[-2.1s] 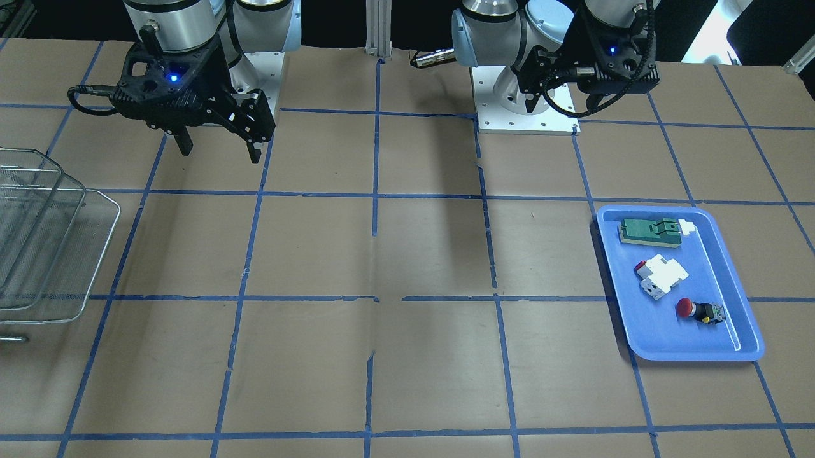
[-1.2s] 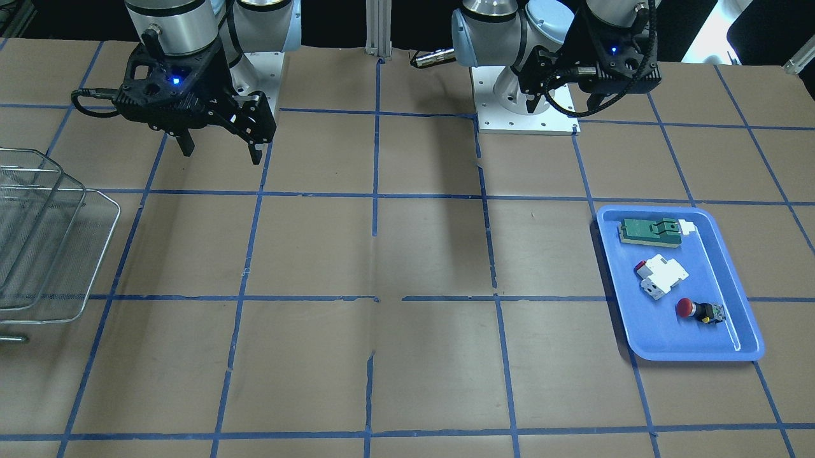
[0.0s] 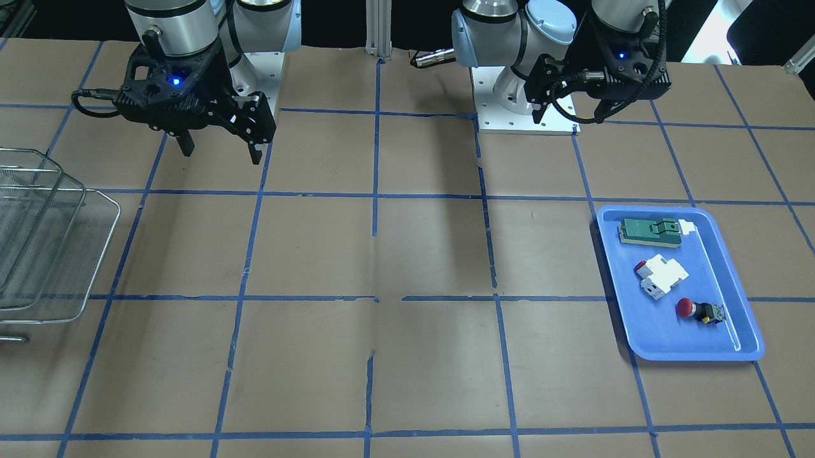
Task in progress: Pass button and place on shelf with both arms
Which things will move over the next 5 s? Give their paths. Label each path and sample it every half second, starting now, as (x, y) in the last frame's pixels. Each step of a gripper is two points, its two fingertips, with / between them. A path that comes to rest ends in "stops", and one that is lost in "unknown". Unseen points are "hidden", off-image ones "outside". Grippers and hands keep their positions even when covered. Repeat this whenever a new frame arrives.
robot's left gripper: (593, 121)/(537, 121) (612, 124)/(560, 134) (679, 147)/(655, 180) (721, 187)/(718, 227) (729, 230)/(733, 272) (726, 262)/(737, 305) (727, 282)/(738, 326) (715, 288)/(724, 331) (709, 290)/(718, 332) stops
robot's right gripper: (256, 160)/(194, 153) (256, 161)/(193, 154) (256, 161)/(193, 154) (255, 160)/(193, 153) (254, 157)/(191, 150) (253, 155)/(189, 148) (244, 150)/(180, 142) (238, 150)/(174, 142) (238, 150)/(173, 142) (233, 144)/(168, 135) (231, 134)/(166, 124)

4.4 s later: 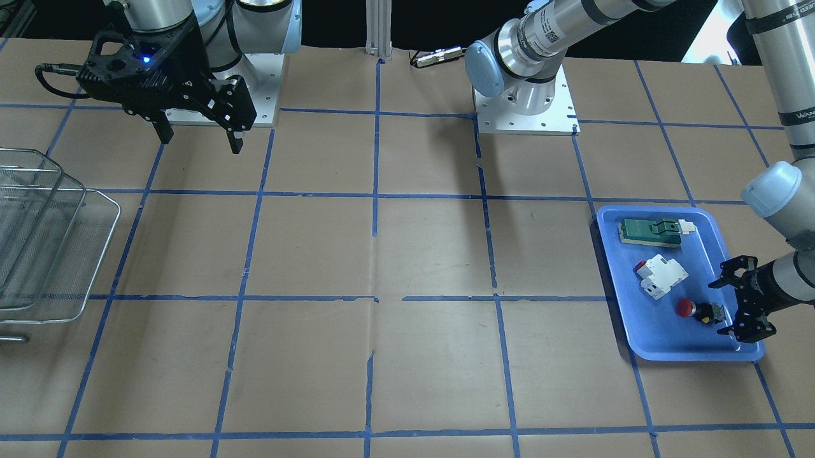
red push button: (700, 310) (702, 309) (703, 308) (698, 301) (687, 287) (589, 255) (477, 223) (371, 192) (338, 177) (321, 172) (306, 167)
robot's left gripper: (712, 288)/(721, 330) (709, 288)/(717, 328) (710, 302)/(713, 321) (721, 299)/(726, 317) (703, 281)/(708, 302) (610, 249)/(614, 271) (466, 213)/(468, 234) (392, 189)/(392, 210) (345, 170)/(344, 191) (326, 162)/(325, 183) (324, 161)/(323, 182)
robot's right gripper: (234, 147)/(169, 138) (231, 134)/(166, 124) (228, 134)/(163, 124) (234, 132)/(168, 127) (233, 134)/(167, 130) (161, 150)/(99, 151) (154, 159)/(124, 181) (197, 126)/(186, 161) (259, 153)/(244, 182) (296, 153)/(278, 178) (312, 147)/(293, 170)

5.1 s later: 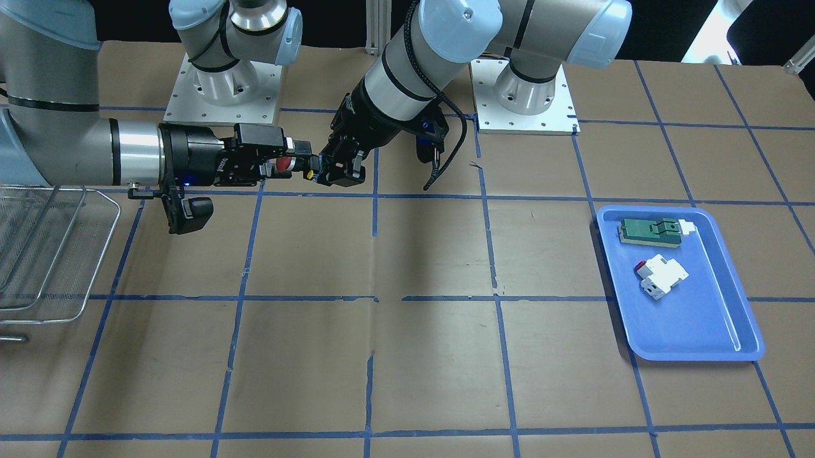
red push button: (302, 165) (301, 164) (300, 162) (299, 161) (298, 161) (296, 160) (178, 179) (60, 198) hidden hidden hidden
robot's left gripper: (324, 161)/(323, 182) (324, 160)/(323, 181) (323, 157)/(321, 178) (322, 156)/(321, 177) (324, 155)/(323, 177) (335, 146)/(333, 185) (448, 196)/(442, 229) (582, 170)/(547, 202) (614, 140)/(570, 165) (615, 146)/(560, 154) (589, 145)/(530, 143)
robot's right gripper: (312, 147)/(293, 169) (310, 146)/(291, 165) (310, 143)/(292, 161) (311, 143)/(299, 155) (309, 145)/(301, 153) (303, 146)/(294, 154) (201, 175)/(186, 182) (59, 193)/(37, 195) outside outside outside

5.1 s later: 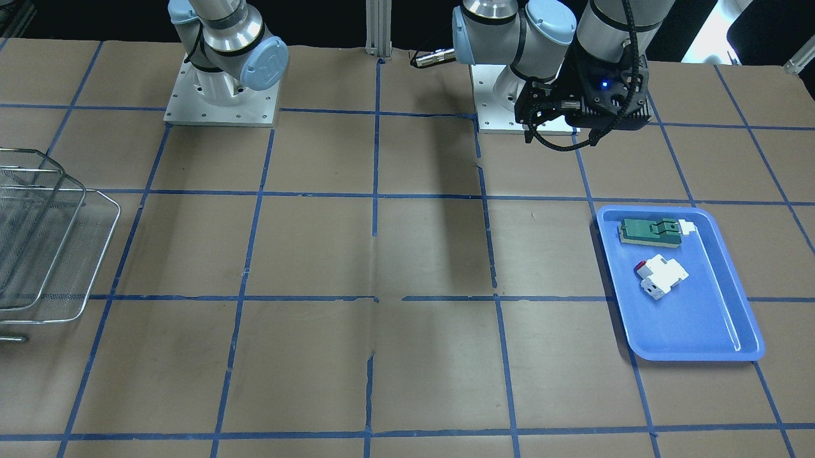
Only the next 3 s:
robot's right gripper: outside outside (21, 164)/outside (145, 146)/(63, 157) (219, 141)/(144, 141) (224, 149)/(154, 146) (226, 151)/(157, 147)

